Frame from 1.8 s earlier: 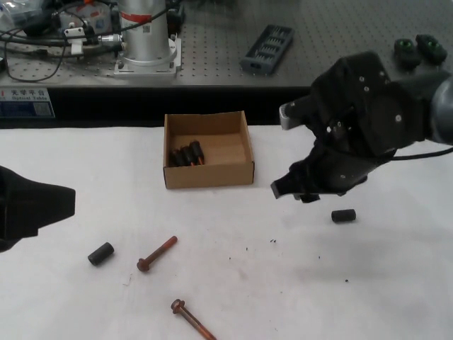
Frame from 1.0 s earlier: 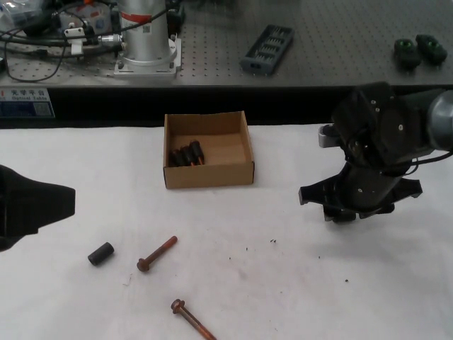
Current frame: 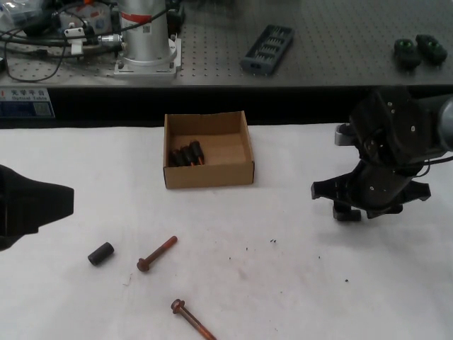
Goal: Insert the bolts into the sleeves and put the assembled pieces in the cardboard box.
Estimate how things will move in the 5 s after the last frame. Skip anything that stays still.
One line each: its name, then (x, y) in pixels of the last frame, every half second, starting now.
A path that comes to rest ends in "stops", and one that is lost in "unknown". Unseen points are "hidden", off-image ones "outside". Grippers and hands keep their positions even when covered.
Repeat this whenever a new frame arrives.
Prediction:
black cylindrical sleeve: (349, 215) hidden hidden (343, 281) (346, 297) (346, 297) (346, 297) (347, 297) (349, 297) stops
robot's right gripper: (351, 213) (348, 220) (336, 245) (330, 254) (335, 254) (364, 307) (347, 292) (345, 287) (354, 307) (353, 305) (349, 304)

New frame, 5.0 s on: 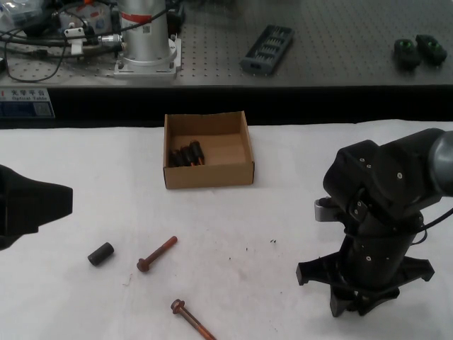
black cylindrical sleeve: (350, 297) (350, 297) (372, 233) (391, 225) (402, 220) (391, 214) (362, 200) (334, 186) (289, 181) (231, 181) (242, 188)
rusty flange bolt: (194, 321) (194, 321) (194, 321) (194, 321) (194, 321) (189, 295) (177, 232) (165, 168) (166, 134) (177, 118) (217, 124)
robot's left gripper: (32, 200) (32, 200) (88, 245) (166, 317) (181, 313) (183, 316) (184, 322) (185, 244) (140, 101) (174, 113) (222, 132)
robot's right gripper: (349, 304) (353, 303) (380, 223) (390, 207) (390, 207) (390, 207) (390, 207) (380, 205) (262, 185) (242, 195) (254, 204)

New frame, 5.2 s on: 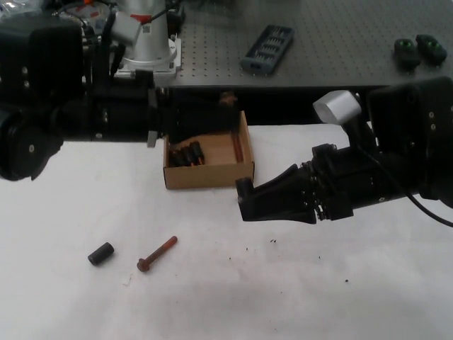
black cylindrical sleeve: (246, 191) (246, 190) (246, 189) (246, 186) (246, 187) (246, 188) (246, 187) (245, 185) (243, 178) (240, 165) (236, 154)
rusty flange bolt: (234, 126) (235, 123) (236, 132) (240, 142) (256, 146) (249, 124) (236, 114) (237, 125) (236, 141) (239, 157) (237, 163)
robot's left gripper: (225, 117) (226, 113) (226, 119) (227, 129) (249, 139) (238, 98) (228, 105) (229, 115) (228, 126) (231, 142) (215, 127)
robot's right gripper: (255, 203) (256, 202) (256, 201) (255, 198) (255, 200) (255, 201) (255, 201) (255, 199) (253, 188) (249, 179) (248, 164)

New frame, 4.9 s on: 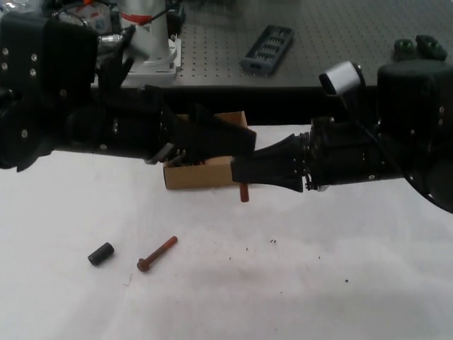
black cylindrical sleeve: (241, 157) (218, 142) (205, 94) (210, 115) (214, 136) (217, 152) hidden (242, 186) (241, 185) hidden hidden
rusty flange bolt: (242, 166) (219, 152) (205, 100) (209, 118) (213, 135) (216, 149) hidden (239, 187) (237, 187) hidden hidden
open cardboard box: (208, 150) (208, 150) (208, 150) (208, 150) (208, 150) (208, 151) (207, 157) (213, 171) (216, 176) stops
robot's left gripper: (221, 139) (108, 102) (82, 166) (77, 168) (77, 168) (77, 168) (46, 167) outside outside outside outside
robot's right gripper: (248, 166) (219, 146) (213, 96) (223, 100) (215, 119) (227, 125) (207, 169) (197, 184) (212, 167) (185, 184) (207, 216)

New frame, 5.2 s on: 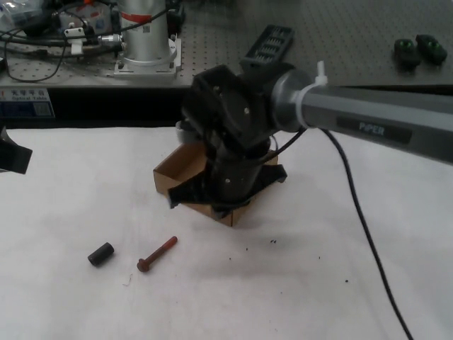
rusty flange bolt: (156, 254) (156, 254) (156, 254) (156, 254) (156, 254) (156, 254) (156, 254) (157, 257) (157, 261) (187, 266) (258, 273)
open cardboard box: (216, 176) (225, 164) stops
robot's left gripper: outside outside outside outside outside (53, 161) (127, 193) (159, 238) (159, 258) (198, 294) (286, 275)
robot's right gripper: (221, 206) (260, 183) (223, 201) (162, 211) (153, 222) (231, 170) (336, 223) (338, 213) (339, 218) (349, 211) (355, 207)

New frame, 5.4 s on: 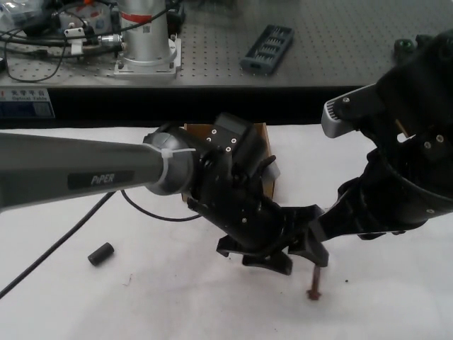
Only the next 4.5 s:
rusty flange bolt: (316, 278) (323, 278) (329, 279) (330, 278) (306, 272) (282, 266) (242, 275) (201, 297) (193, 301) (193, 301)
robot's left gripper: (303, 259) (288, 261) (139, 164) (26, 55) (15, 86) (32, 194) outside (21, 180) (81, 228) (103, 237)
robot's right gripper: (355, 207) (368, 205) (327, 259) (332, 274) (344, 281) (322, 275) (228, 255) (231, 244) (273, 172) (325, 195)

